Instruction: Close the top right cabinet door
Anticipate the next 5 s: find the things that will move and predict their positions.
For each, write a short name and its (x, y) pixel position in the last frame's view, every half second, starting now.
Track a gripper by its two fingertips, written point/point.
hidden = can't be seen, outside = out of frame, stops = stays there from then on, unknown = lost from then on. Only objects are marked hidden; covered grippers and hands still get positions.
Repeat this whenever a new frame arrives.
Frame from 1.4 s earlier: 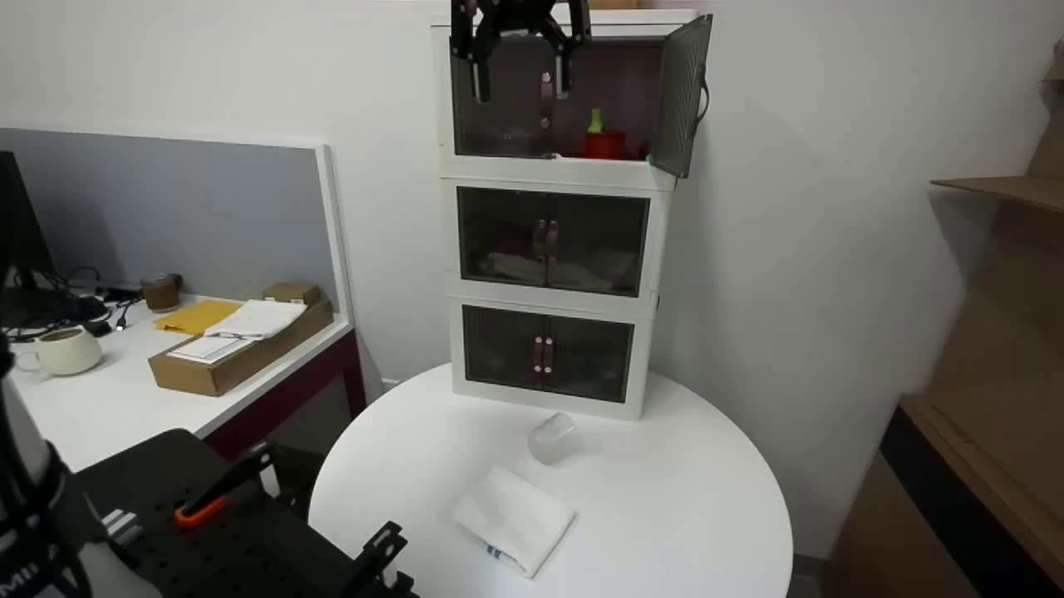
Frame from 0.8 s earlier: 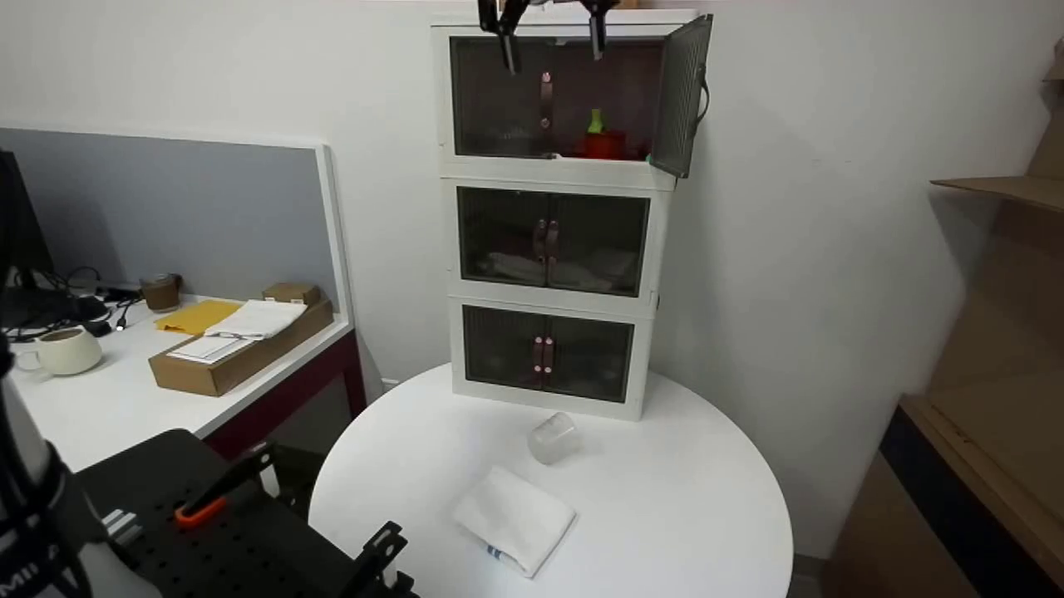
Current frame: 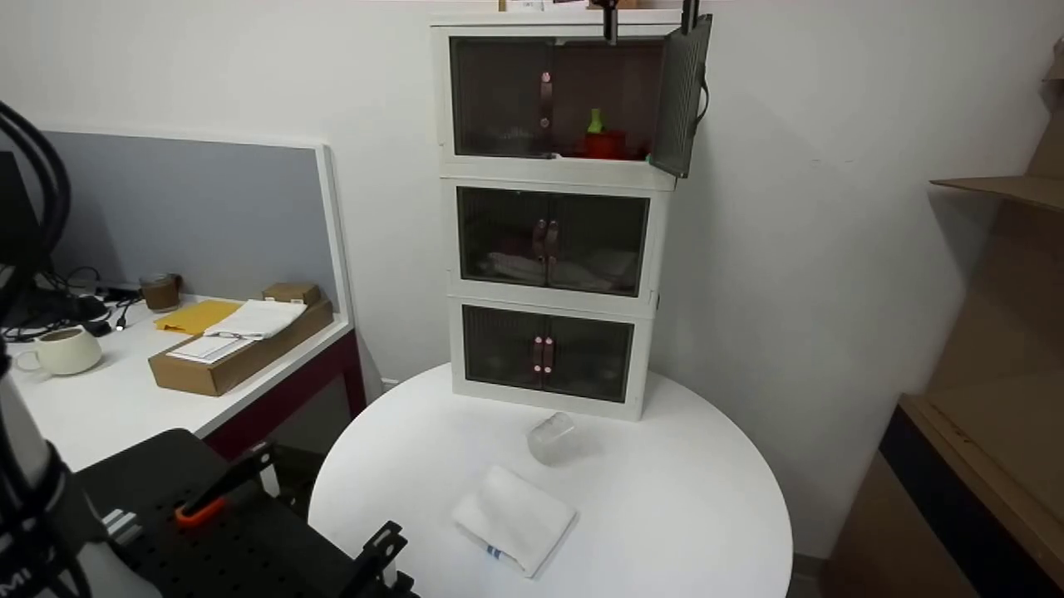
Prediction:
dark translucent cabinet door: (682, 96) (680, 96) (679, 95) (677, 95) (654, 95) (632, 96) (615, 96) (615, 96) (610, 98) stops
black robot gripper: (612, 45)/(685, 35) (619, 47)/(687, 39) (625, 49)/(690, 43) (632, 51)/(692, 47) outside outside outside (579, 49)/(637, 48) (568, 103)/(622, 95) (562, 99)/(615, 86) (560, 96)/(614, 86)

